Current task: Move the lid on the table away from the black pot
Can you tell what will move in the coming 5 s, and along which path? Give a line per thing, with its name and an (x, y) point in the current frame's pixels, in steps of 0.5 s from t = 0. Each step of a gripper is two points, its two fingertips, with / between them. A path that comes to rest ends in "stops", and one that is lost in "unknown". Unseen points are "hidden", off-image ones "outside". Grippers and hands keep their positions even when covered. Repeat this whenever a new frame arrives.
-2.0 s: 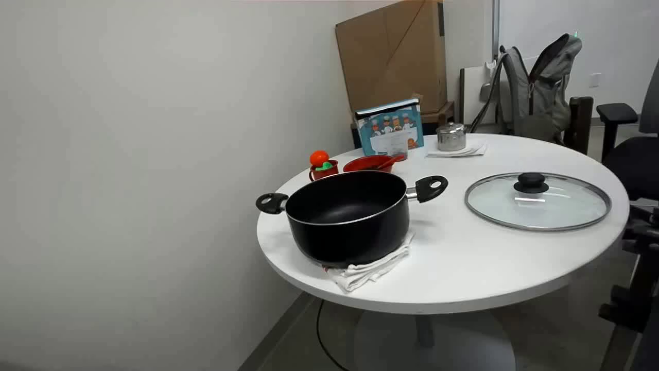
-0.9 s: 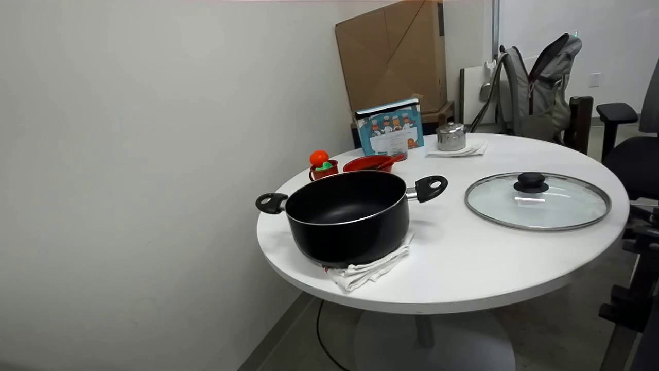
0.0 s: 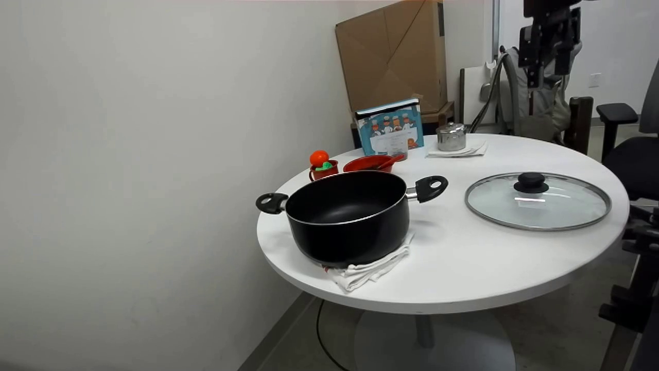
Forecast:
glass lid with black knob: (536, 200) (536, 200) (536, 200) (537, 200) (538, 199) (539, 199) (534, 192) (500, 153) (459, 121) (446, 124) (432, 127)
gripper: (559, 76)/(536, 92) (546, 118)/(526, 135) (539, 141)/(519, 159) (543, 155)/(523, 173) (541, 164)/(523, 183) (536, 177)/(525, 189) (534, 175)/(525, 186) (500, 133)/(488, 141) (462, 101)/(450, 108) (443, 96)/(431, 103) (437, 113)/(425, 120)

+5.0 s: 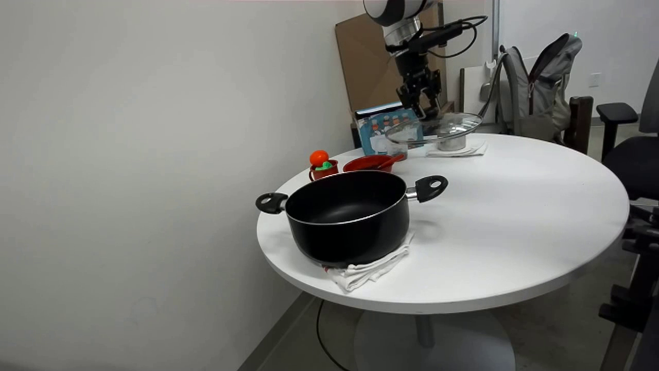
glass lid with black knob: (432, 127) (441, 122) (449, 117) (465, 108) (494, 90) (528, 97) (553, 113) (553, 126) (541, 141) (533, 150) (528, 154)
gripper: (437, 113)/(425, 120) (433, 116)/(421, 123) (442, 102)/(430, 109) (461, 95)/(451, 103) (493, 71)/(482, 79) (527, 80)/(515, 88) (561, 96)/(546, 104) (555, 111)/(541, 119) (543, 128)/(529, 136) (534, 136)/(521, 144) (530, 140)/(517, 147)

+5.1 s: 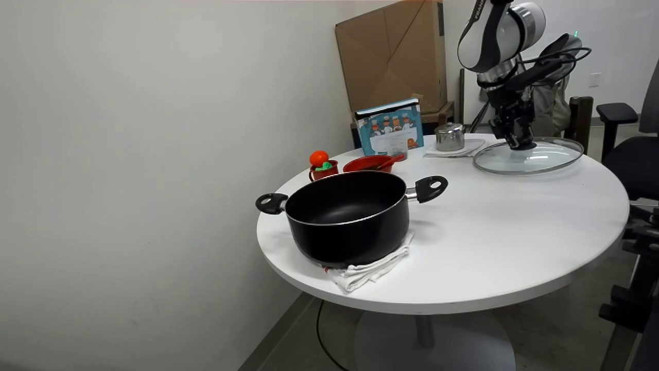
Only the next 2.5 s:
gripper: (529, 140)/(517, 148) (530, 141)/(518, 149) (537, 138)/(518, 152) (505, 100)/(486, 113) (459, 64)/(440, 75) unknown

